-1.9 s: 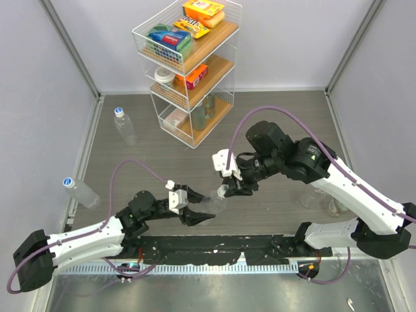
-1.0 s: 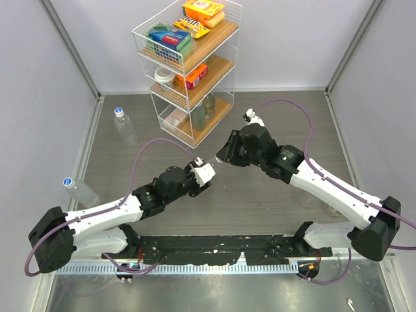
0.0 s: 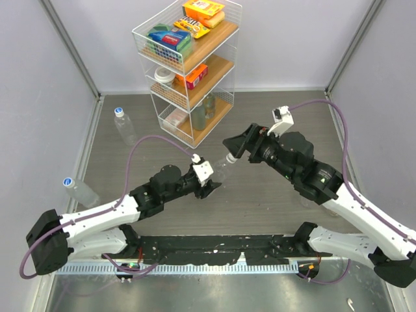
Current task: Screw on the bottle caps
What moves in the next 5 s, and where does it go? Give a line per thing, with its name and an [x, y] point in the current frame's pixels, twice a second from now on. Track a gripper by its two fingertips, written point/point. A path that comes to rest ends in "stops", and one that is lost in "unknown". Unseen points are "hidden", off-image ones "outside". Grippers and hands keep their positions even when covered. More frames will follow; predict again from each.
clear plastic bottle with white cap: [218, 172] [218, 177] [220, 177] [220, 175] [218, 172] [218, 178] [218, 182] [218, 178] [217, 175] [215, 176] [215, 189]
white cap with green print: [231, 157] [229, 160] hidden hidden [224, 150] [224, 154] hidden [222, 152] [218, 151] [217, 154] [222, 168]
robot's left gripper: [214, 171]/[221, 182] [217, 174]/[222, 185] [220, 174]/[226, 184] [220, 172]/[226, 182] [215, 168]/[223, 177] [219, 176]/[224, 187] [221, 179]/[225, 189] [219, 174]/[224, 184] [220, 173]/[225, 183] [213, 170]/[220, 178] [218, 187]/[220, 199]
robot's right gripper: [225, 141]/[242, 143] [221, 147]/[239, 146] [214, 148]/[229, 147] [216, 153]/[230, 152] [222, 162]/[232, 158] [223, 159]/[238, 151] [208, 159]/[222, 150] [208, 158]/[220, 150] [211, 162]/[221, 152] [215, 169]/[224, 158] [225, 173]/[235, 157]

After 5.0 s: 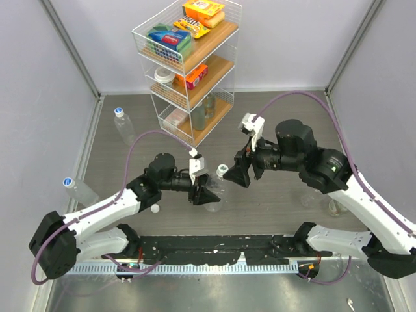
clear plastic bottle with white cap: [215, 190] [217, 190] [217, 190] [212, 175] [209, 161] [217, 158] [219, 165] [207, 182] [204, 190] stops
white cap with green print: [222, 170] [223, 170] [222, 171] [223, 159] [226, 149] [236, 147] [238, 152] [229, 169] [228, 180] stops
robot's left gripper: [219, 187]/[220, 198] [220, 187]/[221, 199] [220, 187]/[221, 199] [217, 177]/[220, 188] [207, 158]/[213, 170] [211, 157]/[216, 169] [212, 160]/[217, 172] [210, 182]/[207, 194] [206, 188]/[202, 200] stops
robot's right gripper: [224, 175]/[234, 159] [220, 176]/[228, 162] [221, 173]/[225, 167] [222, 162]/[228, 157] [226, 144]/[233, 145] [237, 144]/[242, 146] [245, 151]/[261, 148] [239, 189]/[244, 163] [238, 191]/[233, 166] [237, 193]/[231, 171] [234, 192]/[229, 174]

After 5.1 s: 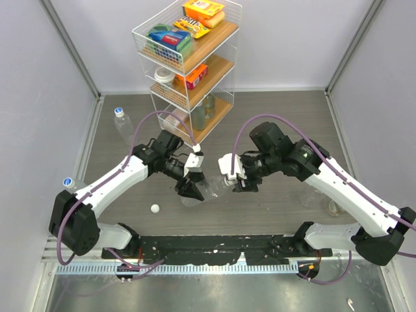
clear plastic bottle with white cap: [205, 191] [203, 186] [202, 180] [203, 173] [205, 173] [210, 170] [209, 185] [208, 191] [208, 191] [208, 190] [205, 186]
white cap with green print: [229, 181] [227, 178] [224, 175] [224, 167] [225, 163] [229, 159] [228, 178] [228, 185] [229, 185] [229, 183] [225, 179]
robot's left gripper: [208, 188]/[204, 199] [207, 186]/[204, 197] [201, 180]/[202, 192] [202, 168]/[205, 180] [201, 168]/[206, 179] [209, 167]/[213, 179] [204, 185]/[204, 197] [206, 187]/[204, 199] [206, 188]/[204, 200] [208, 188]/[206, 199] [201, 182]/[201, 194]
robot's right gripper: [233, 190]/[229, 174] [232, 184]/[230, 176] [224, 182]/[225, 174] [223, 168]/[229, 165] [224, 161]/[230, 162] [229, 154]/[246, 152] [241, 188]/[244, 162] [238, 190]/[235, 169] [234, 192]/[231, 173] [232, 189]/[231, 179] [224, 181]/[225, 174]

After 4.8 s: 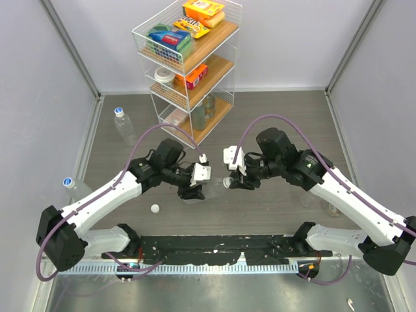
clear plastic bottle with white cap: [207, 189] [200, 179] [202, 179] [208, 182] [211, 184] [214, 185] [252, 139] [266, 132] [277, 127] stops
white cap with green print: [228, 182] [221, 173] [222, 172] [224, 172] hidden hidden hidden hidden hidden hidden [283, 111]
robot's left gripper: [206, 186]/[205, 197] [198, 177]/[199, 189] [200, 176]/[200, 188] [208, 180]/[211, 192] [212, 181]/[216, 193] [214, 180]/[218, 192] [201, 166]/[215, 185] [180, 164]/[202, 169] [161, 165]/[184, 163] [148, 168]/[170, 161] [156, 172]/[179, 166]
robot's right gripper: [230, 185]/[230, 178] [221, 176]/[224, 171] [226, 185]/[229, 183] [231, 181]/[240, 165] [221, 176]/[230, 163] [223, 173]/[227, 167] [252, 129]/[260, 127] [278, 111]/[286, 112] [277, 113]/[288, 114] [274, 112]/[294, 114] [296, 134]/[319, 140]

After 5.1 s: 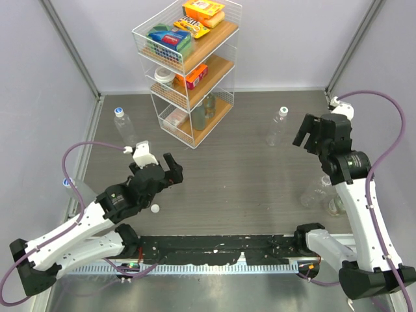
clear uncapped plastic bottle: [315, 192] [315, 192] [315, 192] [315, 192] [314, 193] [290, 188] [250, 183] [227, 197] [228, 199] [227, 188] [224, 174]
robot's left gripper: [158, 172]/[181, 166] [164, 174]/[187, 170] [168, 175]/[190, 172] [168, 175]/[191, 173] [168, 175]/[191, 173] [184, 181]/[202, 187] [224, 179]/[233, 196] [234, 187]/[240, 204] [236, 192]/[239, 205] [234, 184]/[239, 197] [227, 167]/[236, 177]
robot's right gripper: [300, 136]/[323, 144] [316, 156]/[339, 169] [315, 165]/[338, 179] [318, 173]/[335, 186] [323, 176]/[331, 182] [311, 172]/[320, 176] [262, 162]/[269, 162] [232, 176]/[236, 172] [231, 174]/[235, 169] [236, 171]/[247, 158] [229, 168]/[239, 158]

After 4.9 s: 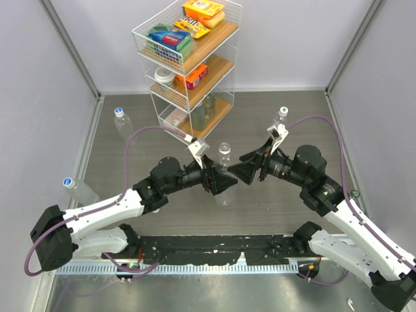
clear uncapped plastic bottle: [224, 175] [219, 165] [216, 159] [218, 164] [220, 167] [224, 169] [229, 167] [241, 172] [248, 179] [250, 181] [253, 181]
robot's left gripper: [228, 168]/[237, 179] [218, 152]/[227, 157] [221, 149]/[229, 154] [217, 149]/[228, 157] [215, 150]/[221, 153] [217, 152]/[222, 155] [213, 152]/[225, 157] [151, 193]/[168, 178] [140, 209]/[153, 196] [153, 209]/[162, 203] [178, 196]/[183, 193]
robot's right gripper: [229, 168]/[239, 157] [227, 178]/[235, 166] [219, 179]/[224, 170] [223, 183]/[227, 174] [226, 190]/[230, 180] [219, 179]/[225, 164] [217, 172]/[221, 165] [237, 177]/[245, 173] [238, 184]/[247, 180] [240, 185]/[249, 180] [242, 184]/[251, 180]

